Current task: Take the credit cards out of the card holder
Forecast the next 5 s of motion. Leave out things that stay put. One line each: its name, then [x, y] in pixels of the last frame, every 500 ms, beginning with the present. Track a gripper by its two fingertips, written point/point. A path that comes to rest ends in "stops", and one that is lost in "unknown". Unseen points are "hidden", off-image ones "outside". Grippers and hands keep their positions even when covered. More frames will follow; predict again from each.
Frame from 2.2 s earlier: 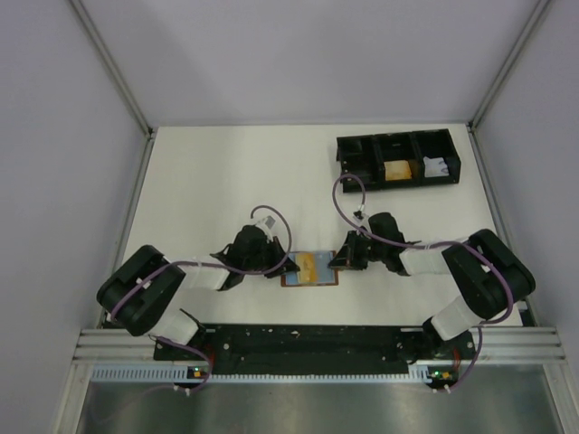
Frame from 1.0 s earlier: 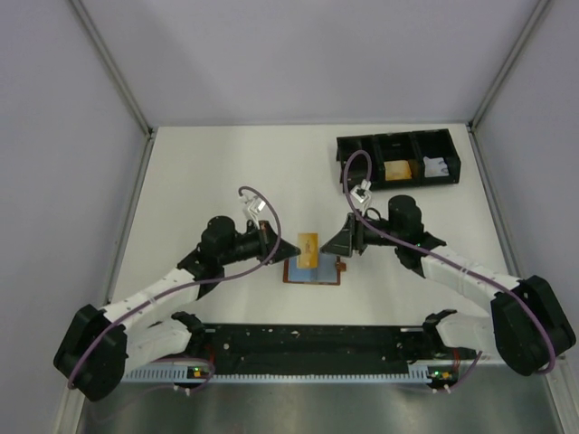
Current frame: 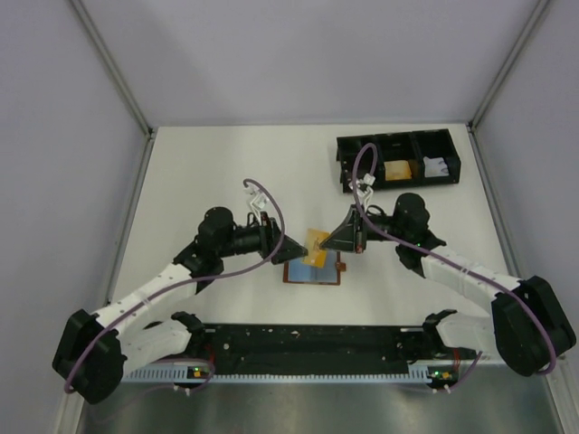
yellow credit card: [316, 248] [355, 202] [397, 164] [402, 155] [397, 169] stops
robot's left gripper: [300, 245]/[307, 251] [238, 219]/[266, 224] [209, 212]/[243, 215] [203, 214]/[238, 217] [204, 215]/[239, 219] [239, 221]/[268, 228] [278, 238]/[299, 241] [286, 263]/[298, 263] [290, 272]/[294, 272] [292, 275]/[295, 275] [288, 277]/[292, 276]
robot's right gripper: [320, 244]/[320, 244] [361, 194]/[361, 194] [408, 158]/[408, 158] [399, 153]/[399, 153] [394, 163]/[404, 170] [393, 154]/[412, 162] [335, 227]/[350, 229] [327, 248]/[341, 250] [323, 254]/[335, 256] [311, 255]/[321, 255] [291, 259]/[301, 260]

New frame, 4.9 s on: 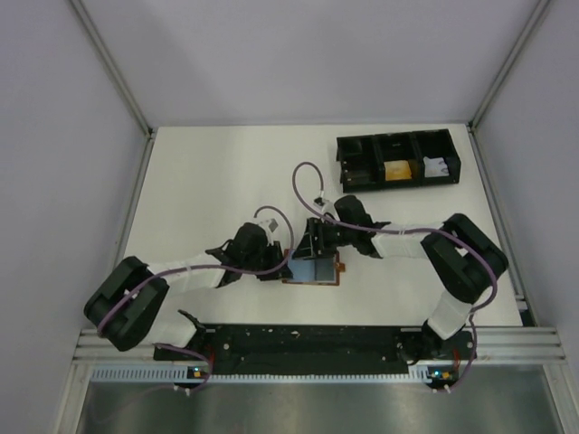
robot's left gripper: [290, 277]/[294, 276] [287, 265]/[294, 264] [295, 269]/[298, 269] [293, 273]/[294, 273] stops
robot's right gripper: [293, 257]/[303, 258] [295, 259]/[305, 259] [317, 248]/[330, 248] [322, 253]/[335, 252] [321, 255]/[333, 254] [321, 255]/[334, 254] [320, 251]/[332, 250] [320, 253]/[332, 251] [318, 253]/[327, 251] [320, 247]/[331, 244] [320, 249]/[331, 247]

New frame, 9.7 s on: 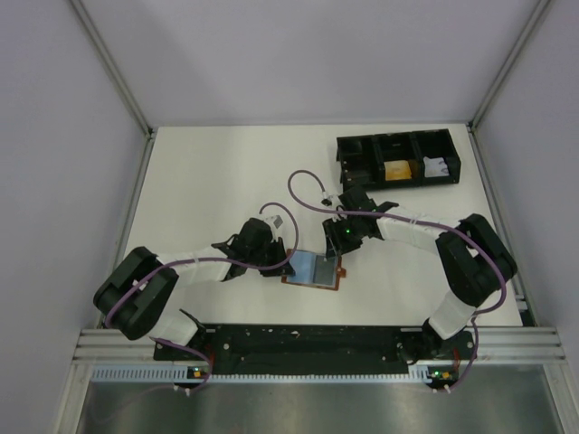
black credit card: [325, 270] [320, 270] [311, 270] [301, 269] [301, 269] [302, 269] [302, 268] [301, 266] [303, 264] [307, 265] [310, 264]
robot's left gripper: [294, 274]/[295, 274] [294, 274]/[295, 274] [293, 274]/[294, 273] [282, 270]/[285, 269] [293, 268]/[295, 268] stops
robot's right gripper: [328, 257]/[334, 255] [327, 258]/[331, 256] [312, 256]/[317, 255] [299, 258]/[305, 257] [310, 263]/[315, 263] [310, 263]/[314, 264] [309, 263]/[312, 264] [308, 257]/[309, 258] [306, 256]/[307, 257] [315, 258]/[315, 258] [312, 260]/[314, 260]

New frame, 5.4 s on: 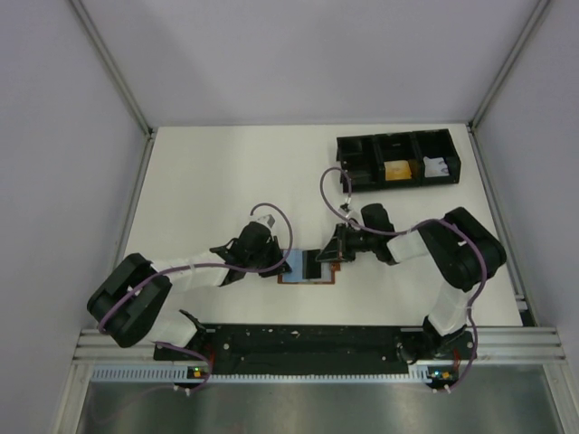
black credit card: [312, 264] [323, 245] [329, 224] [323, 219] [317, 215] [314, 213] [305, 211] [304, 211] [308, 213] [314, 211] [342, 190]
robot's left gripper: [290, 270]/[290, 270] [283, 270]/[286, 270] [281, 229]/[301, 223] [295, 214]/[311, 205] [306, 212]/[313, 207] [309, 209]/[309, 209] [290, 209]/[290, 209] [293, 209]/[293, 209] [296, 213]/[296, 213] [297, 214]/[301, 214] [252, 198]/[277, 204]
robot's right gripper: [317, 259]/[317, 259] [330, 250]/[330, 250] [334, 223]/[334, 223] [320, 221]/[320, 221] [318, 218]/[318, 218] [317, 224]/[321, 218] [331, 214]/[353, 200] [324, 228]/[327, 223] [322, 217]/[322, 214] [326, 212]/[326, 212] [356, 182]/[356, 182]

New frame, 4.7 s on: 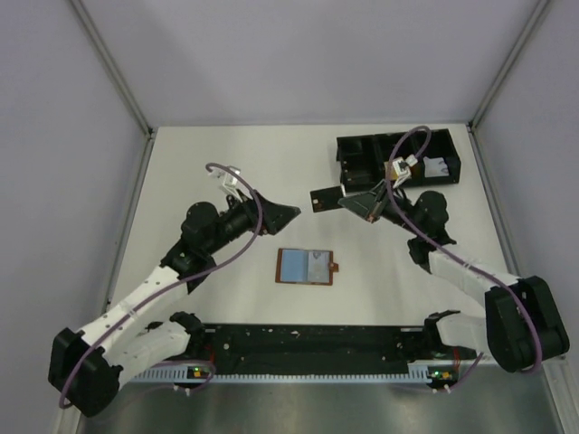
black credit card: [327, 199] [355, 181] [359, 165] [358, 172] stops
robot's left gripper: [283, 207]/[298, 209] [233, 206]/[263, 215] [223, 212]/[255, 221] [223, 212]/[255, 221] [229, 214]/[259, 224] [269, 233]/[289, 238] [293, 251]/[308, 251] [302, 262]/[313, 260] [302, 268]/[311, 266] [306, 270]/[313, 268] [309, 272]/[314, 270]
robot's right gripper: [340, 200]/[340, 200] [373, 174]/[373, 174] [369, 163]/[369, 163] [361, 169]/[364, 170] [366, 158]/[380, 160] [334, 224]/[341, 224] [329, 250]/[331, 250] [329, 259]/[330, 259] stops

